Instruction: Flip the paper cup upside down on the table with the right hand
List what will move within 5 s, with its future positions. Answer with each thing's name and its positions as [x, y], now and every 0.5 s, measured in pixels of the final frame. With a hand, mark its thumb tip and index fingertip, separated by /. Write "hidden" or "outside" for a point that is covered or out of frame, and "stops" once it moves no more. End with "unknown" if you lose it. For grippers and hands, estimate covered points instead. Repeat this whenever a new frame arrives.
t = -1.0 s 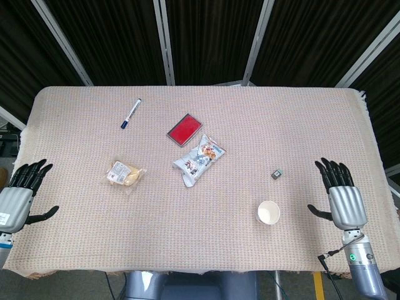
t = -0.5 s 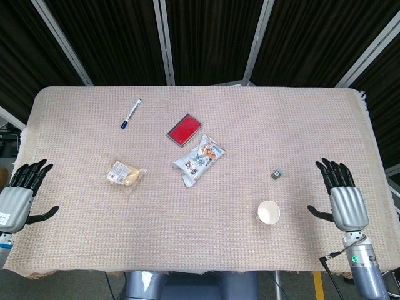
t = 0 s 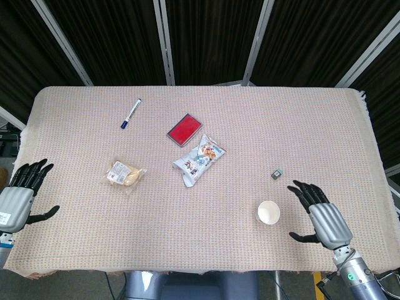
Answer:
white paper cup: [267, 212] [267, 212] [267, 212] [266, 212] [264, 210] [253, 201] [253, 193] [261, 182] [261, 183] [259, 184] [255, 182]
right robot hand: [290, 233]/[288, 187] [279, 236]/[275, 198] [274, 232]/[269, 199] [269, 226]/[265, 197] [263, 220]/[261, 200] [251, 209]/[250, 192] [255, 198]/[255, 182] [262, 195]/[266, 172] [252, 195]/[251, 173] [250, 194]/[249, 174] [245, 191]/[246, 172]

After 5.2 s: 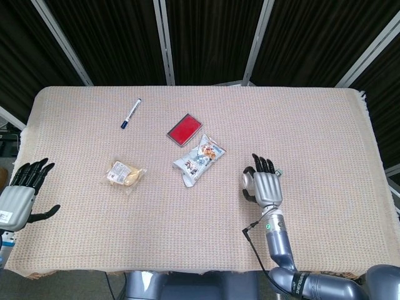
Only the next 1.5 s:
white paper cup: [254, 182] [240, 187] [249, 189] [251, 185]
right robot hand: [244, 190]/[244, 172] [232, 193]/[235, 176] [246, 193]/[251, 177] [267, 196]/[272, 176]

